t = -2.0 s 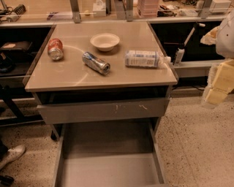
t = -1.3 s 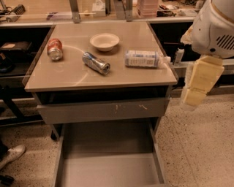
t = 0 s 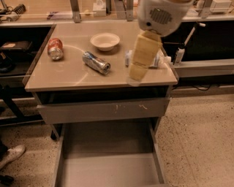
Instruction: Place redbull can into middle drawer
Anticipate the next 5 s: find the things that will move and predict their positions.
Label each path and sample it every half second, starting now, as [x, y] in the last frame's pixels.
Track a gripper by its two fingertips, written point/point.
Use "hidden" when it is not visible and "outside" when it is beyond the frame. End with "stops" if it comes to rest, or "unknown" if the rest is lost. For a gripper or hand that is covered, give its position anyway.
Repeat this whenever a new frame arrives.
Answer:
robot gripper with yellow fingers: [133, 84]/[141, 24] [114, 71]/[127, 21] [110, 69]/[125, 21] [94, 66]/[118, 29] [81, 62]/[113, 36] [77, 63]/[110, 38] [68, 65]/[103, 44] [66, 64]/[100, 46] [68, 64]/[102, 47] [71, 65]/[104, 50] [75, 69]/[103, 55]

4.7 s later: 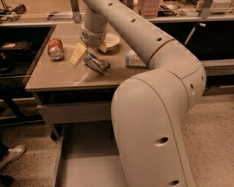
silver and blue Red Bull can: [96, 63] [96, 63] [95, 64] [94, 65] [93, 64] [97, 66] [100, 73] [102, 82] [104, 93] [106, 101] [108, 111]
robot gripper with yellow fingers: [72, 66]/[105, 52] [76, 70]/[103, 56] [81, 70]/[99, 59] [85, 69]/[96, 60] [84, 69]/[95, 60] [89, 70]/[100, 62] [91, 77]/[103, 68] [93, 85]/[105, 76] [95, 96]/[108, 87] [96, 104]/[109, 95] [98, 113]/[112, 105]

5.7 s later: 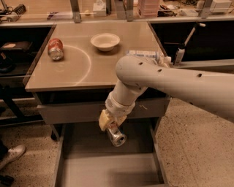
silver and blue Red Bull can: [114, 131] [113, 133] [113, 138] [112, 145] [110, 152] [110, 163] [110, 171] [110, 171] [109, 171] [110, 168] [110, 165]
robot gripper with yellow fingers: [103, 131]/[117, 126] [103, 132]/[116, 127] [103, 137]/[116, 133] [103, 144]/[115, 141] [102, 151]/[115, 149] [103, 160]/[115, 160] [103, 165]/[115, 168] [103, 165]/[115, 168] [103, 164]/[115, 167] [103, 162]/[115, 165] [104, 159]/[116, 163]

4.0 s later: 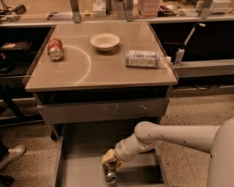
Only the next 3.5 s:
silver and blue Red Bull can: [109, 171] [110, 168] [110, 165] [111, 164] [113, 165] [113, 166] stops
robot gripper with yellow fingers: [103, 164]/[115, 167] [103, 162]/[115, 165] [104, 159]/[116, 163] [105, 158]/[116, 162] [107, 159]/[118, 164] [109, 160]/[119, 164] [107, 159]/[119, 165] [105, 158]/[119, 165]

